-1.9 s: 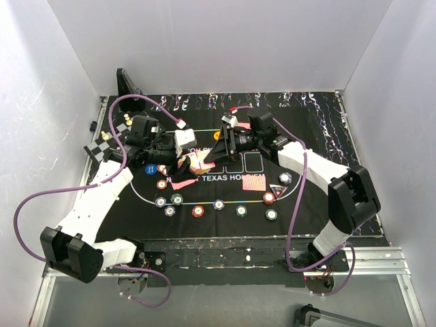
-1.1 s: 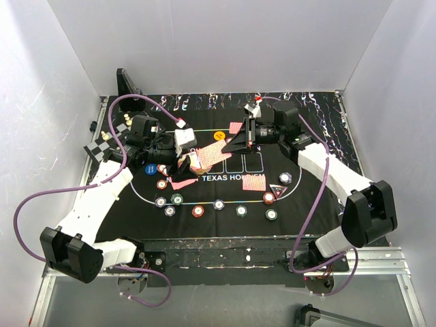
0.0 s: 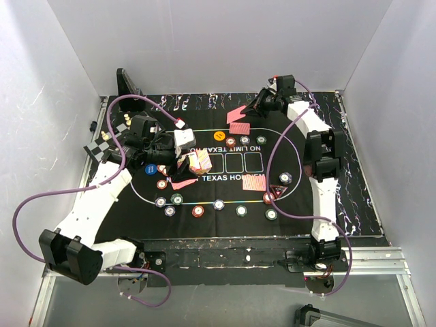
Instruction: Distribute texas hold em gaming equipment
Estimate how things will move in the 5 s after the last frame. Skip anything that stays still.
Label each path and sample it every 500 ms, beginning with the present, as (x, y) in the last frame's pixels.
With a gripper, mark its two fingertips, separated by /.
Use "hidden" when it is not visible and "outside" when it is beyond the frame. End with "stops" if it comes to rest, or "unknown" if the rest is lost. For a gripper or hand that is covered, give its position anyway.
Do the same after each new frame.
red-backed playing card: (236, 114) (238, 127) (238, 127) hidden hidden (238, 127) stops
red-backed playing card: (200, 161) (200, 164) (200, 164) (200, 163) (201, 162) (202, 161) (204, 161) (211, 158) (219, 155) (243, 158) (253, 176)
right gripper: (240, 112)/(242, 114) (247, 116)/(251, 123) (240, 120)/(246, 129) (216, 137)/(223, 145) (199, 157)/(208, 163) (196, 162)/(202, 165) (204, 161)/(206, 163) (214, 159)/(215, 161) (225, 156)/(226, 158) (248, 159)/(249, 160) (255, 174)/(258, 176)

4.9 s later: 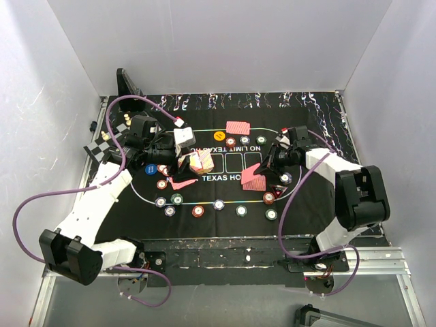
red-backed playing card: (252, 174) (254, 180) stops
red-backed playing card: (202, 161) (202, 161) (202, 161) (202, 161) (202, 161) (203, 161) (204, 161) (210, 160) (215, 156) (229, 134) (223, 133)
right gripper: (253, 172)/(255, 174) (259, 179)/(266, 182) (263, 164)/(268, 171) (227, 151)/(238, 155) (206, 147)/(217, 155) (198, 156)/(208, 162) (202, 160)/(206, 163) (209, 161)/(211, 162) (221, 155)/(223, 156) (236, 132)/(237, 134) (219, 137)/(221, 139)

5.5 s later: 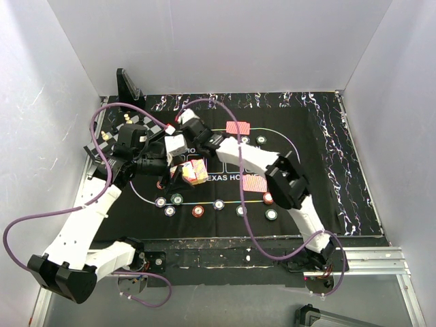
card box with deck of cards: (189, 173) (189, 173) (190, 172) (190, 171) (190, 170) (190, 169) (191, 168) (193, 164) stops
red-backed playing card: (197, 170) (197, 170) (197, 169) (198, 167) (198, 167) (198, 166) (199, 164) (201, 162) (202, 159) (208, 157) (217, 152)
left gripper: (194, 187)/(186, 167) (195, 188)/(186, 167) (195, 187)/(186, 166) (196, 186)/(187, 165) (196, 185)/(187, 164) (196, 184)/(187, 163) (198, 182)/(188, 161) (200, 179)/(190, 158) stops
right gripper: (199, 153)/(202, 155) (191, 161)/(194, 162) (190, 161)/(194, 163) (189, 159)/(196, 163) (198, 151)/(207, 155) (223, 131)/(235, 138) (216, 142)/(225, 150) (201, 157)/(212, 163) (200, 160)/(204, 162) (209, 157)/(211, 158) (221, 151)/(222, 153)

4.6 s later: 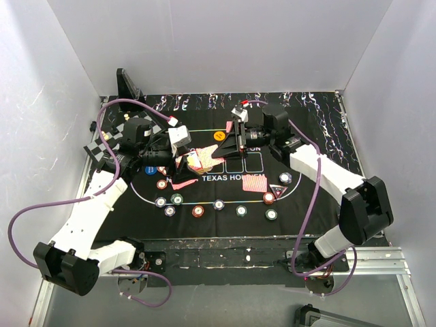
card box with deck of cards: (193, 161) (193, 161) (192, 164) (190, 172) (188, 176) (188, 176) (188, 174) (189, 172) (190, 170) (192, 167) (193, 162)
red-backed playing card: (210, 156) (219, 151) (227, 132) hidden hidden hidden hidden hidden (216, 161) stops
red-backed playing card: hidden (206, 157) (202, 159) (198, 168) (196, 173) (196, 173) (197, 171) (197, 169) (198, 167) (200, 164) (201, 160)
left gripper: (200, 176)/(190, 155) (200, 176)/(190, 155) (198, 179)/(188, 158) (195, 186)/(186, 166) (193, 191)/(185, 170) (193, 191)/(185, 170) (194, 189)/(185, 168) (195, 187)/(186, 166) (196, 185)/(187, 164) (198, 181)/(189, 161) (200, 177)/(190, 156)
right gripper: (211, 156)/(213, 157) (224, 150)/(225, 152) (230, 130)/(232, 132) (215, 141)/(218, 143) (201, 157)/(204, 158) (198, 161)/(202, 164) (201, 156)/(208, 160) (207, 148)/(216, 154) (212, 141)/(225, 147) (200, 151)/(210, 159) (196, 158)/(205, 163)

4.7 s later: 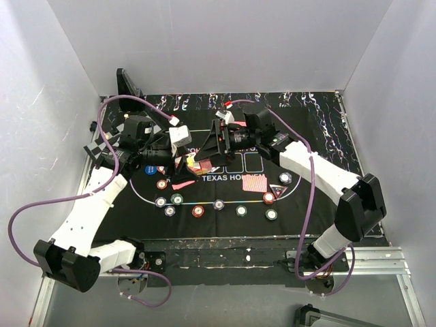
right gripper: (194, 158)/(206, 164) (198, 159)/(204, 162) (203, 157)/(207, 159) (210, 150)/(216, 156) (203, 152)/(214, 159) (196, 156)/(206, 161) (204, 157)/(208, 159) (210, 157)/(212, 159) (213, 156)/(218, 163) (206, 159)/(216, 166) (204, 162)/(210, 166)

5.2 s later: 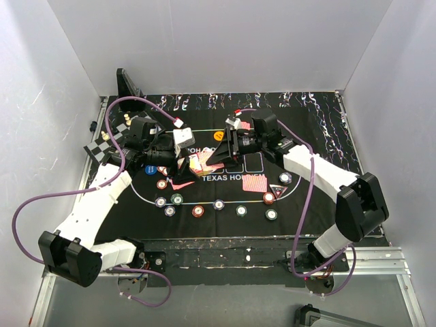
card box with deck of cards: (195, 165) (195, 165) (195, 165) (194, 165) (193, 168) (191, 173) (191, 172) (191, 171) (192, 170) stops
red-backed playing card: (211, 161) (217, 158) (223, 151) (232, 138) (238, 138) hidden hidden (226, 163) stops
left gripper: (200, 179)/(191, 159) (200, 179)/(191, 159) (199, 179)/(191, 159) (199, 180)/(191, 159) (197, 182)/(189, 162) (194, 187)/(187, 167) (195, 187)/(188, 166) (196, 186)/(188, 165) (196, 185)/(188, 164) (197, 183)/(189, 162) (198, 181)/(189, 161)
right gripper: (206, 163)/(208, 165) (215, 160)/(217, 162) (223, 153)/(225, 155) (233, 138)/(234, 140) (231, 141)/(234, 143) (210, 153)/(213, 154) (208, 159)/(212, 160) (210, 160)/(218, 163) (214, 159)/(225, 163) (214, 148)/(225, 155) (201, 160)/(214, 166)

